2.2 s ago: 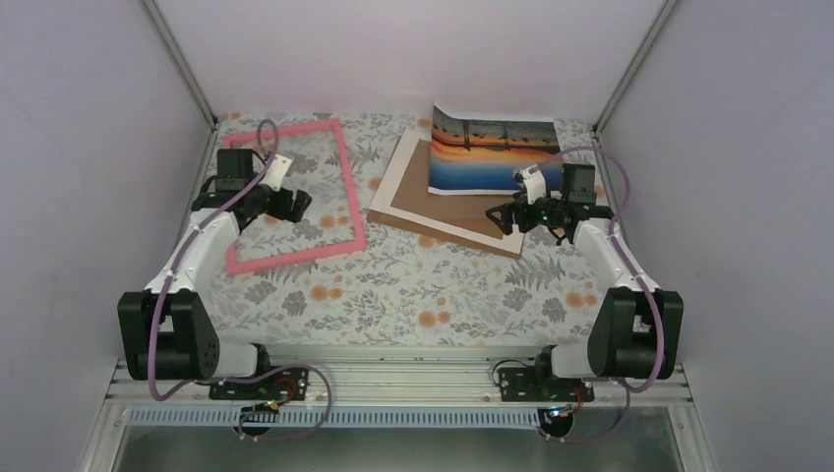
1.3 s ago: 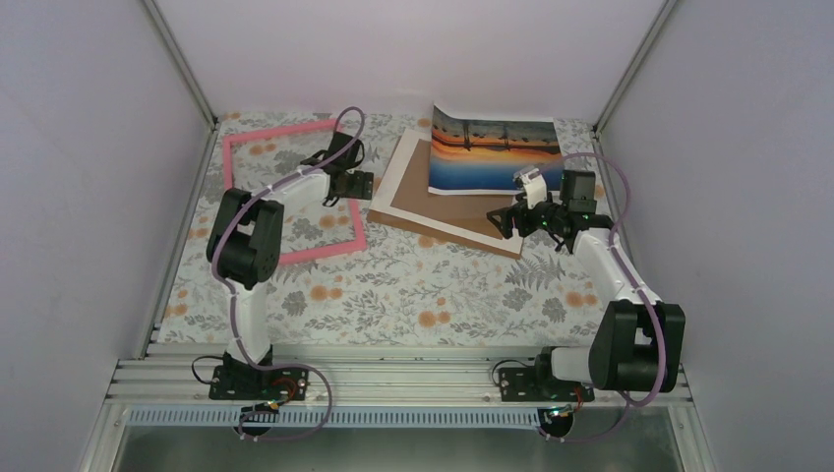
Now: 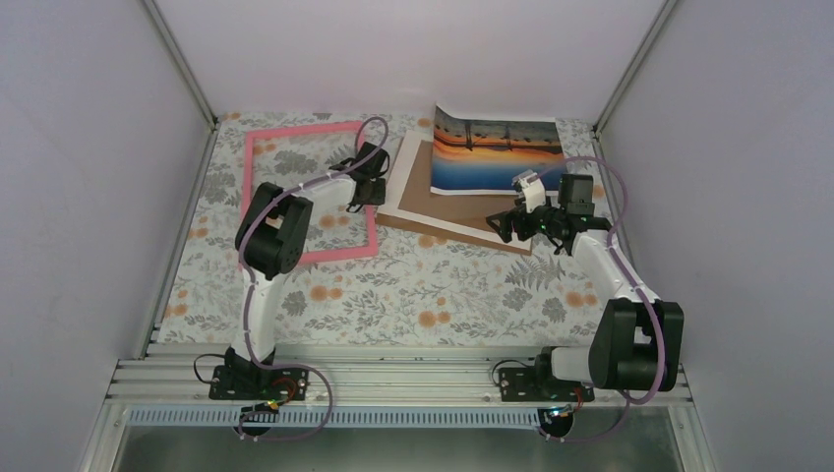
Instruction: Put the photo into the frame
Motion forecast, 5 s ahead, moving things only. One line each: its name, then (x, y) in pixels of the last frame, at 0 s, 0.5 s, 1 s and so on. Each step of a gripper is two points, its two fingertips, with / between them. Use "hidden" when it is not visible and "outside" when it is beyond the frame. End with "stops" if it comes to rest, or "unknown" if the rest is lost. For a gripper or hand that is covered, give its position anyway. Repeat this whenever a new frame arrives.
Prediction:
pink wooden picture frame: (308, 193) (321, 194) (340, 184) (380, 120) (442, 140) (450, 168) (455, 161) (461, 146) (453, 153) (445, 160) (416, 158)
sunset photo print: (498, 154) (515, 157) (529, 159) stops
white mat border: (464, 188) (473, 189) (481, 190) stops
brown backing board: (463, 196) (472, 196) (480, 197) stops
clear glazing sheet: (464, 190) (473, 192) (481, 193) stops
robot's left gripper: (365, 195)/(378, 195) (392, 205)/(400, 205) (382, 202)/(390, 204) (402, 160)/(409, 165) (422, 191)/(421, 197) (417, 211)/(413, 217) (396, 136)/(405, 176) (386, 99)/(406, 154) (420, 138)/(434, 180) (424, 149)/(436, 175) (400, 141)/(404, 148)
robot's right gripper: (487, 219)/(515, 203) (487, 220)/(516, 204) (489, 202)/(518, 183) (503, 141)/(538, 107) (516, 99)/(561, 51) (535, 71)/(550, 55) (542, 64)/(549, 56) (548, 75)/(555, 68) (534, 84)/(540, 77) (516, 88)/(522, 81) (500, 103)/(533, 64)

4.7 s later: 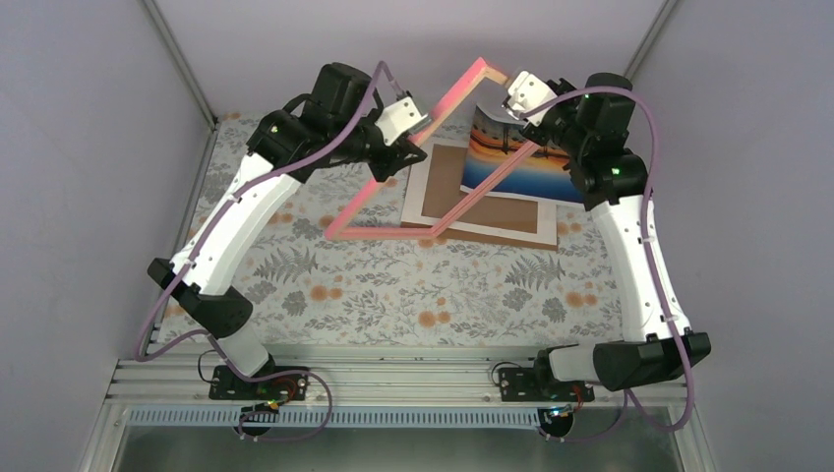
pink wooden picture frame: (442, 163) (394, 154) (361, 175) (332, 203) (329, 213) (327, 213) (320, 211) (333, 216) (344, 220) stops
robot's left gripper: (420, 149)/(424, 157) (351, 130)/(356, 134) (283, 162)/(286, 162) (274, 185)/(277, 183) (273, 200)/(276, 197) (268, 203)/(272, 200) (252, 192)/(265, 191) (267, 188)/(280, 190) (282, 198)/(300, 202) (262, 134)/(299, 154) (309, 70)/(347, 94)
robot's right gripper: (516, 90)/(522, 82) (493, 108)/(533, 62) (484, 132)/(522, 90) (478, 147)/(513, 110) (471, 163)/(504, 131) (466, 184)/(496, 157) (466, 195)/(496, 169) (471, 200)/(502, 175) (482, 200)/(515, 179) (503, 173)/(539, 153) (514, 175)/(546, 160)

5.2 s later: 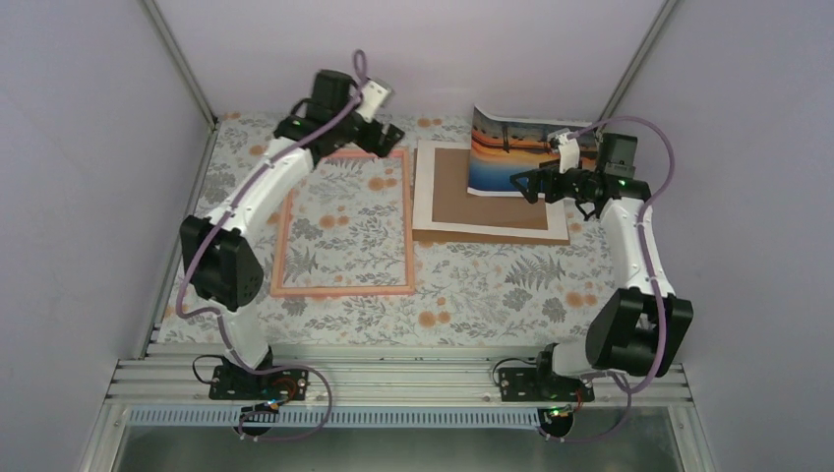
robot's left gripper: (370, 112)/(402, 134) (439, 171)/(468, 186) (456, 194)/(487, 198) (432, 187)/(463, 182) (423, 180)/(452, 170) (425, 178)/(452, 164) (436, 175)/(456, 164) (426, 165)/(450, 152) (419, 160)/(444, 147) (418, 162)/(444, 152) (418, 168)/(446, 163)
robot's right gripper: (512, 178)/(541, 167) (506, 182)/(532, 181) (502, 179)/(525, 184) (496, 188)/(518, 197) (495, 191)/(517, 201) (496, 190)/(517, 199) (497, 190)/(514, 196) (496, 190)/(513, 197) (490, 193)/(507, 199) (501, 196)/(521, 203) (578, 211)/(594, 226)

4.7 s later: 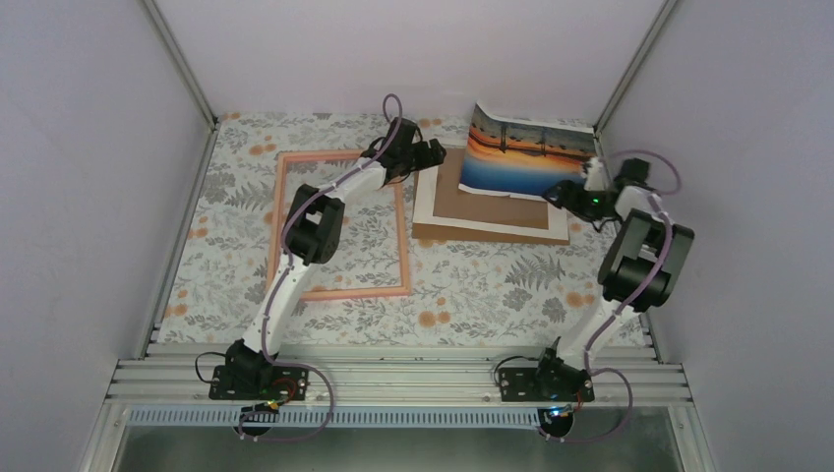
sunset photo print: (529, 158) (529, 158) (531, 158) (532, 158) (530, 158) (529, 158) (524, 157) (514, 155) (511, 155) (508, 159) (506, 161)
white mat border: (490, 188) (490, 188) (490, 188) (490, 188) (489, 188) (489, 188) (486, 190) (482, 194) (480, 197) stops
robot's left gripper: (418, 163)/(445, 154) (425, 170)/(451, 170) (474, 176)/(490, 186) (481, 204)/(489, 213) (489, 218)/(494, 227) (492, 225)/(496, 234) (493, 229)/(495, 237) (493, 234)/(495, 242) (493, 236)/(494, 243) (487, 232)/(490, 242) (487, 208)/(494, 228)
robot's right gripper: (544, 195)/(565, 205) (578, 208)/(593, 226) (575, 206)/(585, 225) (572, 204)/(578, 222) (564, 199)/(567, 218) (567, 208)/(567, 229) (567, 201)/(565, 214) (561, 202)/(561, 206) (555, 195)/(555, 196) (549, 204)/(549, 205) (545, 210)/(545, 211)

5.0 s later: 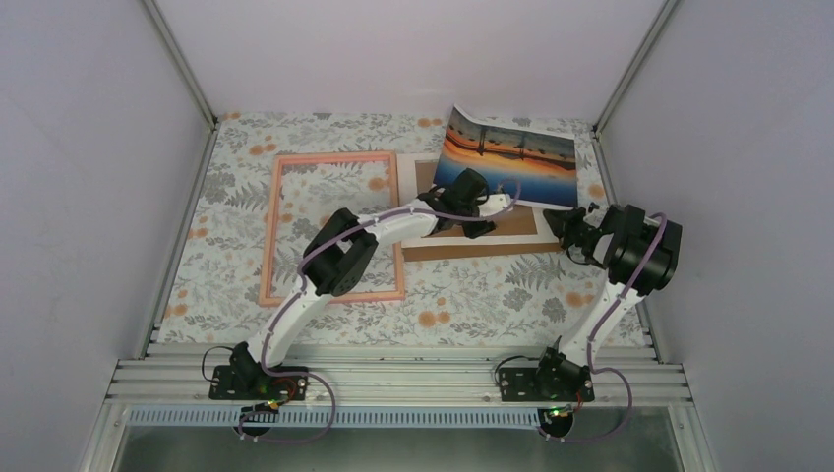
sunset photo print: (506, 162) (505, 163) (503, 165) (502, 169) (500, 173) stops
clear glazing sheet: (478, 201) (480, 201) (484, 202) (488, 203) (492, 205) (511, 211) (510, 209) (457, 198) (384, 205) (340, 219) (337, 222)
robot's left gripper: (489, 206)/(495, 227) (509, 206)/(511, 229) (507, 208)/(507, 214) (501, 218)/(501, 218) (501, 224)/(501, 225) (520, 235)/(520, 236) (520, 195)/(520, 196) (464, 141)/(464, 141) (386, 173)/(386, 173) (342, 182)/(342, 182) (319, 185)/(319, 185)
robot's right gripper: (545, 211)/(545, 211) (545, 211)/(545, 211) (541, 213)/(541, 214) (545, 199)/(546, 214) (566, 181)/(575, 201) (580, 168)/(594, 182) (611, 132)/(630, 142) (606, 147)/(622, 159) (581, 152)/(597, 163) (556, 156)/(572, 166) (541, 167)/(557, 176)

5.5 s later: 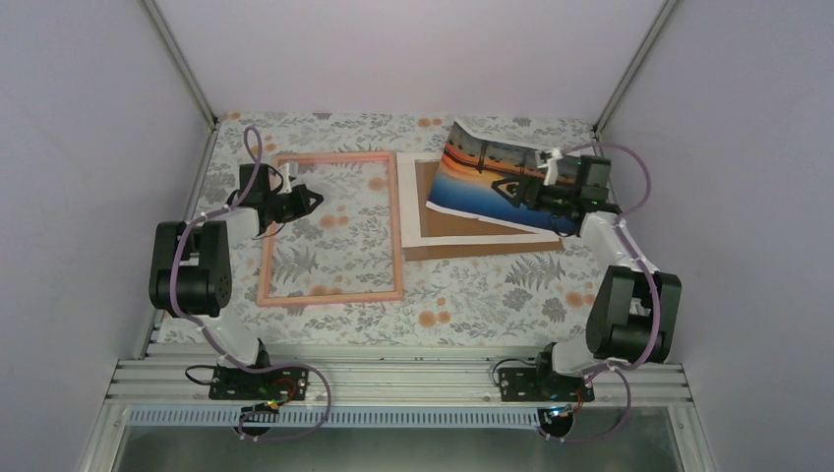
robot's left gripper: (321, 198)/(321, 198) (320, 202)/(322, 202) (319, 213)/(326, 210) (324, 224)/(327, 222) (308, 215)/(309, 215) (301, 207)/(301, 207) (298, 211)/(299, 211) (298, 210)/(298, 210) (295, 209)/(296, 209) stops
robot's right gripper: (493, 184)/(507, 188) (430, 235)/(437, 234) (418, 247)/(424, 246) (417, 247)/(423, 247) (417, 225)/(424, 220) (420, 227)/(427, 222) stops

